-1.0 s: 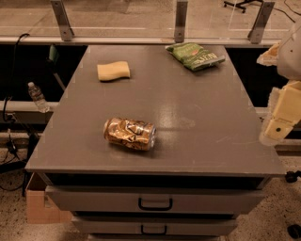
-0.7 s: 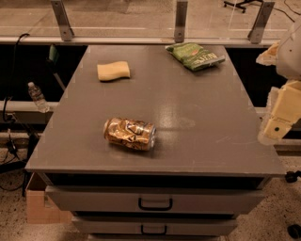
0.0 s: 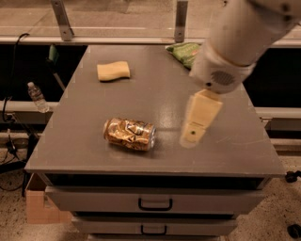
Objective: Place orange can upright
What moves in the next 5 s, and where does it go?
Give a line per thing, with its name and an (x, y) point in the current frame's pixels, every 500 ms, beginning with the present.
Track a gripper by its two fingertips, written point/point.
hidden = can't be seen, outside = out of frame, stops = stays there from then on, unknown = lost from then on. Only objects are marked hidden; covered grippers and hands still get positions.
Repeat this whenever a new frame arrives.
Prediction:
orange soda can: (130, 134) (130, 134) (130, 134) (131, 131) (135, 122) (141, 106) (147, 90) (149, 83) (146, 93) (141, 106) (136, 116)
robot gripper: (187, 144)/(192, 72) (158, 149)/(166, 89) (129, 154)/(140, 106) (111, 151)/(124, 116) (115, 133)/(130, 111) (122, 112)/(134, 91) (129, 91)/(137, 71) (133, 82)/(139, 60) (133, 96)/(137, 69) (129, 114)/(128, 83) (125, 129)/(120, 96)

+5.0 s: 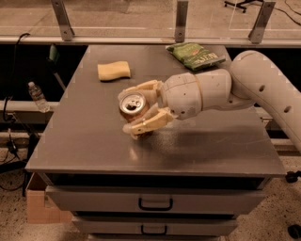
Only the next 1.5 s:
robot gripper: (125, 129)/(120, 96) (144, 132)/(136, 87) (162, 136)/(151, 77) (174, 138)/(162, 71)

